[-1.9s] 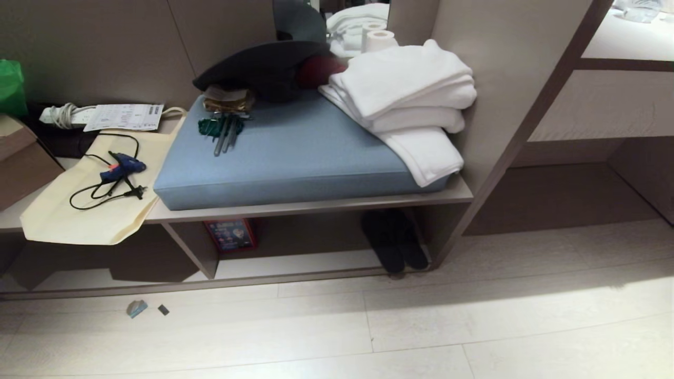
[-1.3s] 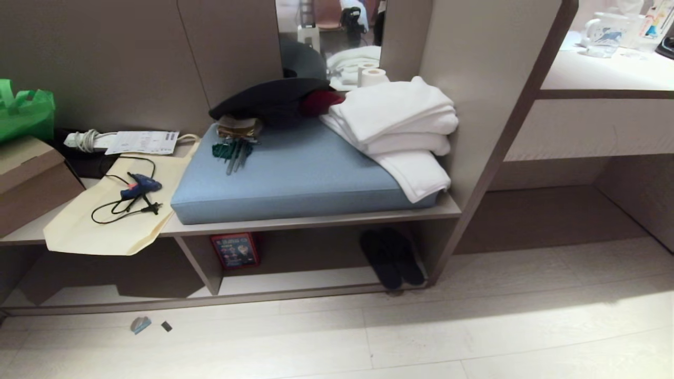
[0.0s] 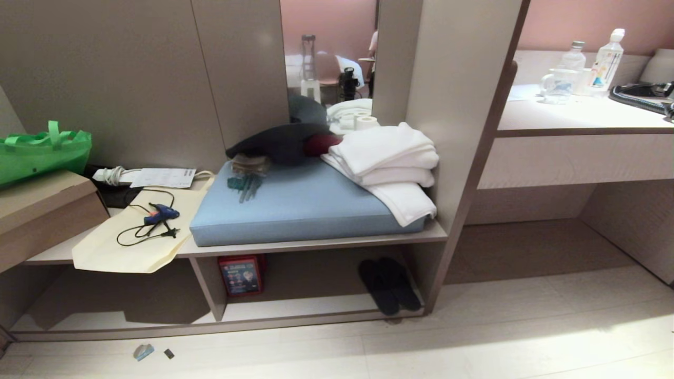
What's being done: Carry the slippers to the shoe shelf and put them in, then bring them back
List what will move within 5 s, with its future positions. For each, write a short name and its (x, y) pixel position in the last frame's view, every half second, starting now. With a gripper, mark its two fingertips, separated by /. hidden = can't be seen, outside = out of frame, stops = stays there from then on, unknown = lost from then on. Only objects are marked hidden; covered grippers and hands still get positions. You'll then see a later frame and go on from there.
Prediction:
black slipper: (378, 286) (378, 286) (378, 286) (378, 286) (379, 278) (380, 264) (382, 247) (385, 231) (388, 214) (392, 198) (398, 181)
black slipper: (400, 284) (400, 284) (400, 284) (400, 284) (401, 275) (403, 261) (406, 244) (410, 227) (414, 211) (421, 194) (429, 177)

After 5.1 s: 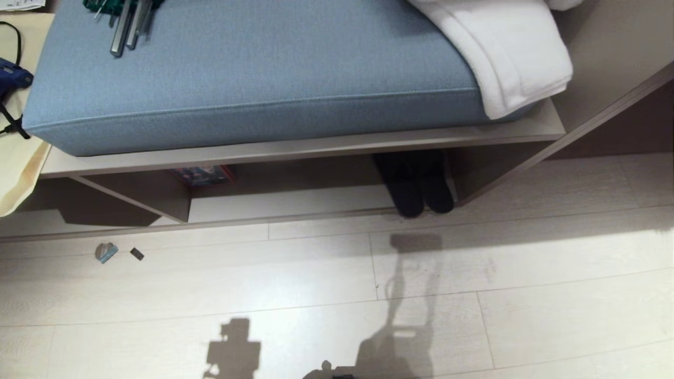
black slipper: (399, 177) (406, 159) (415, 139) (426, 120) (442, 101) (452, 89) stops
black slipper: (432, 173) (443, 155) (457, 135) (473, 116) (495, 96) (511, 84) stops
robot's right gripper: outside outside outside outside outside outside (632, 223)/(634, 222) (568, 163)/(595, 155) (526, 128)/(571, 110) (490, 99)/(539, 78) (476, 85)/(529, 62)

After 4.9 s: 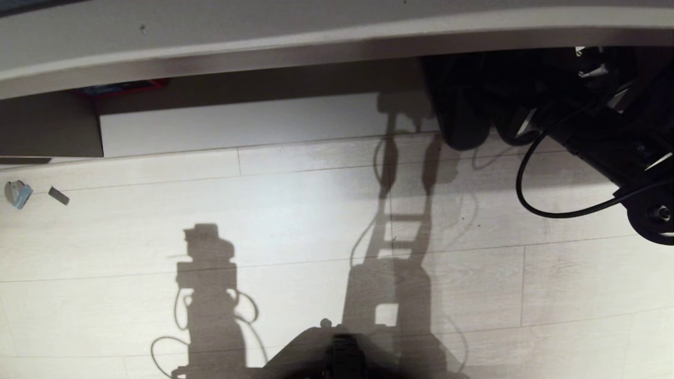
black slipper: (453, 88) (453, 88) (453, 88) (453, 88) (445, 87) (445, 86) (445, 93) (447, 115) (463, 154) (486, 200) (545, 249)
black slipper: (512, 83) (512, 83) (512, 83) (511, 81) (505, 79) (507, 78) (512, 85) (517, 103) (539, 135) (567, 173) (608, 186)
robot's right gripper: (477, 85)/(530, 63) (468, 80)/(522, 57) (458, 65)/(514, 42) (452, 58)/(509, 35) (461, 46)/(491, 35) (478, 36)/(479, 35) (479, 44)/(480, 43) (482, 73)/(484, 72) (491, 110)/(493, 109) (531, 153)/(533, 151) (586, 229)/(587, 227)

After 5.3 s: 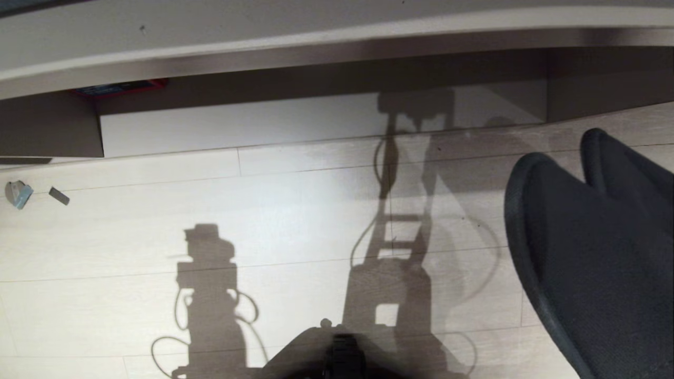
black slipper: (595, 282) (666, 173) (670, 172) (656, 238) (645, 275) (632, 298) (603, 328) (593, 343) (605, 342) stops
black slipper: (638, 187) hidden hidden hidden hidden hidden (661, 298) (656, 330) (661, 333) stops
robot's right gripper: (665, 276)/(665, 273) outside outside outside outside outside outside outside stops

